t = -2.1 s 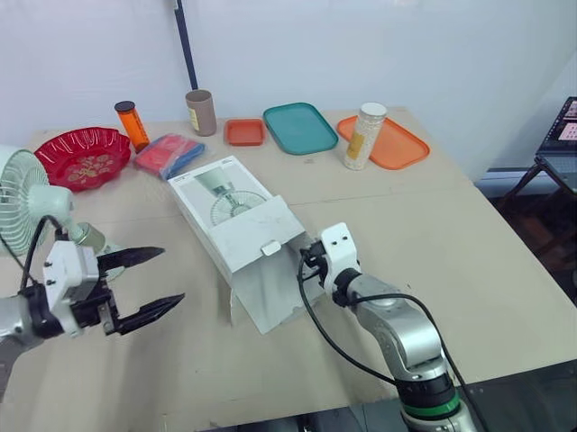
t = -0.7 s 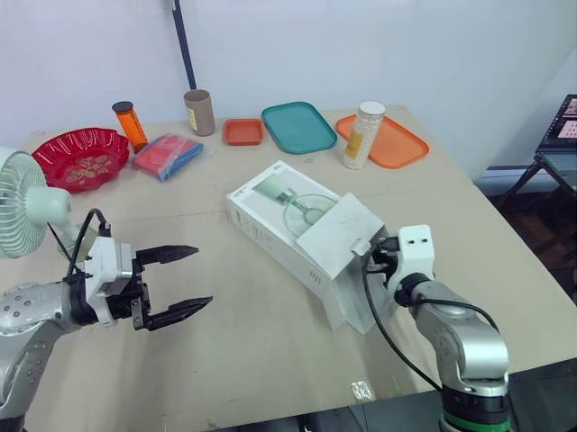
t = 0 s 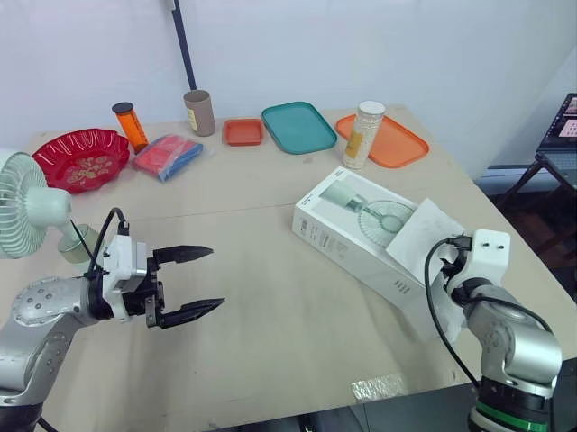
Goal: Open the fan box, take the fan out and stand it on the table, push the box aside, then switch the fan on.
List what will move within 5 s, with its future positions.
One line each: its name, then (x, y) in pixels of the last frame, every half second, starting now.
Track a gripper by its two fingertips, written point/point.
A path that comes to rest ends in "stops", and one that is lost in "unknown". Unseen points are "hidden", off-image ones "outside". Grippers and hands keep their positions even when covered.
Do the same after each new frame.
white fan box: (384, 246) (411, 247) (431, 241) (451, 236) (455, 233) (451, 234) (449, 236) stops
left gripper: (214, 251)/(225, 299) (222, 249)/(231, 300) (235, 248)/(243, 298) (234, 253)/(243, 301) (234, 254)/(243, 302) (234, 252)/(243, 300) (235, 253)/(245, 301) (237, 255)/(246, 303) (238, 257)/(248, 305) (235, 257)/(247, 303) (225, 259)/(241, 305)
right gripper: (427, 245)/(424, 249) (455, 246)/(452, 250) (473, 244)/(469, 248) (488, 243)/(484, 248) (491, 240)/(487, 245) (505, 237)/(476, 245) (520, 238)/(473, 248) (528, 242)/(479, 252) (539, 243)/(489, 253) (510, 198)/(450, 212) (401, 212)/(369, 254)

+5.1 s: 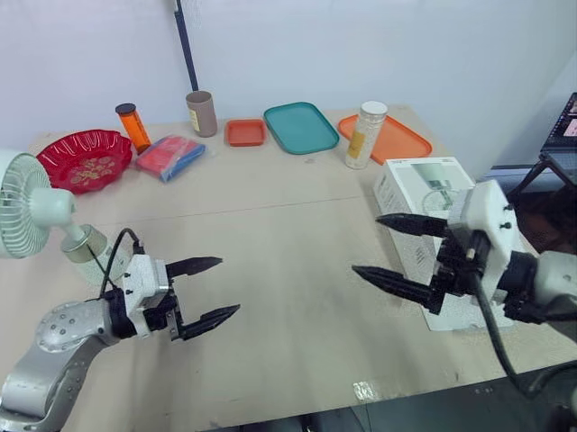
left gripper: (223, 260)/(240, 305) (195, 269)/(224, 310) (152, 282)/(194, 310) (92, 294)/(145, 304) (52, 281)/(109, 281) (37, 270)/(96, 269) (14, 284)/(75, 284) (0, 260)/(41, 257) (0, 241)/(29, 237) (0, 227)/(57, 224) (11, 227)/(41, 225)
right gripper: (376, 219)/(352, 267) (351, 232)/(336, 282) (336, 236)/(327, 287) (328, 234)/(320, 285) (318, 227)/(310, 278) (309, 224)/(303, 275) (304, 226)/(299, 279) (293, 233)/(291, 285) (289, 228)/(284, 277) stops

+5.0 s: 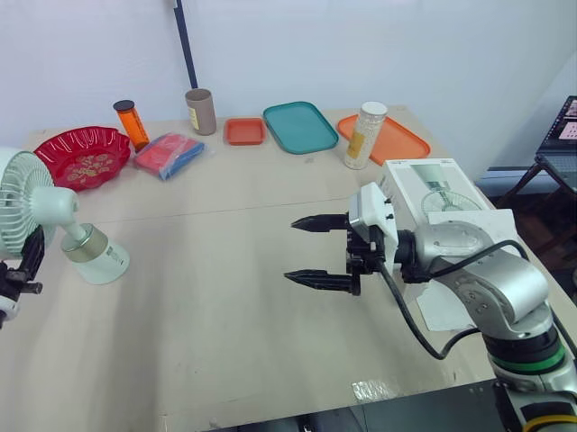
mint green desk fan: (51, 218) (61, 216) (81, 211) (100, 207) (133, 209) (159, 201) (170, 201) stops
left gripper: (11, 227)/(41, 225) (31, 225)/(60, 224) (62, 220)/(90, 219) (81, 215)/(110, 214) (112, 214)/(142, 214) (139, 207)/(168, 208) (150, 205)/(178, 207) stops
right gripper: (291, 225)/(284, 274) (292, 226)/(284, 275) (292, 225)/(285, 274) (292, 223)/(285, 272) (286, 211)/(275, 258) (253, 193)/(236, 235) (235, 196)/(215, 233) (217, 196)/(196, 233) (204, 198)/(186, 228) (196, 205)/(186, 222) (196, 205)/(189, 217)

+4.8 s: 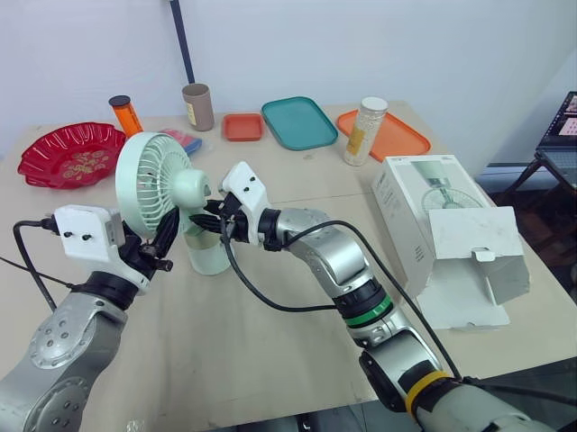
mint green desk fan: (169, 201) (169, 200) (168, 203) (167, 204) (168, 204) (171, 206) (178, 203) (199, 215) (206, 227) (207, 229) (208, 246)
left gripper: (150, 205)/(178, 207) (150, 205)/(178, 207) (137, 200)/(192, 206) (117, 212)/(169, 219) (104, 233)/(156, 240) (50, 250)/(106, 256) (75, 257)/(126, 268) (122, 260)/(165, 277) (157, 273)/(192, 295) (176, 275)/(180, 281) (189, 279)/(193, 284)
right gripper: (196, 205)/(189, 217) (196, 206)/(189, 216) (195, 209)/(188, 220) (195, 210)/(188, 221) (195, 210)/(189, 221) (197, 211)/(192, 223) (204, 209)/(201, 221) (223, 219)/(220, 232) (229, 231)/(226, 244) (230, 233)/(226, 247) (231, 247)/(228, 261)

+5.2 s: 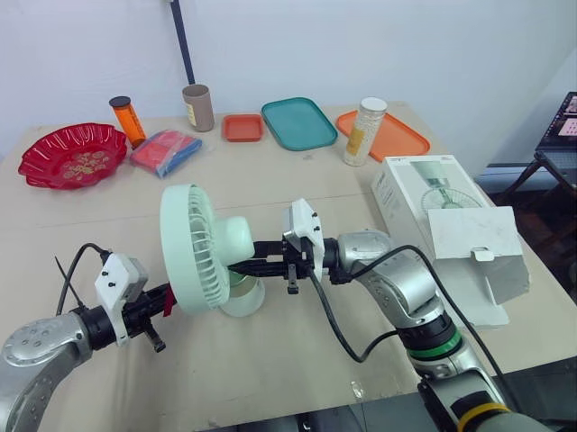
mint green desk fan: (208, 253) (206, 262) (211, 266) (210, 268) (210, 269) (210, 269) (210, 269) (210, 269) (209, 268) (208, 267) (207, 254)
left gripper: (195, 280)/(197, 285) (212, 287)/(214, 293) (223, 292)/(225, 297) (227, 294)/(229, 300) (229, 296)/(231, 302) (229, 297)/(231, 302) (230, 297)/(231, 302) (230, 297)/(232, 302) (231, 296)/(232, 302) (227, 293)/(229, 298) (191, 290)/(193, 296)
right gripper: (231, 252)/(228, 267) (229, 259)/(226, 275) (233, 262)/(230, 278) (233, 264)/(230, 280) (233, 265)/(230, 281) (233, 265)/(230, 281) (233, 265)/(231, 281) (233, 264)/(231, 280) (233, 264)/(231, 279) (233, 264)/(231, 279) (231, 253)/(228, 269)

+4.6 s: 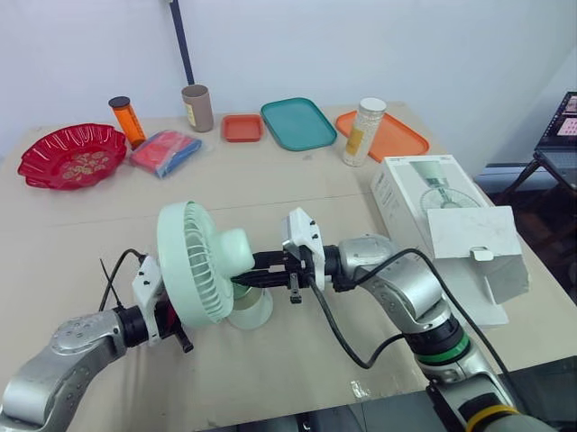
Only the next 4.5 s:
mint green desk fan: (208, 266) (207, 251) (224, 232) (249, 229) (260, 229) (261, 227) stops
left gripper: (225, 292)/(228, 297) (182, 290)/(185, 295) (167, 294)/(169, 298) (158, 300)/(161, 303) (159, 301)/(162, 305) (165, 299)/(168, 303) (171, 297)/(174, 302) (183, 296)/(186, 300) (176, 276)/(194, 310) (174, 274)/(194, 315)
right gripper: (233, 264)/(231, 279) (230, 251)/(227, 266) (244, 234)/(241, 249) (264, 230)/(261, 245) (274, 230)/(271, 252) (277, 228)/(273, 261) (281, 225)/(275, 270) (288, 229)/(283, 275) (312, 232)/(307, 277) (337, 244)/(323, 286)

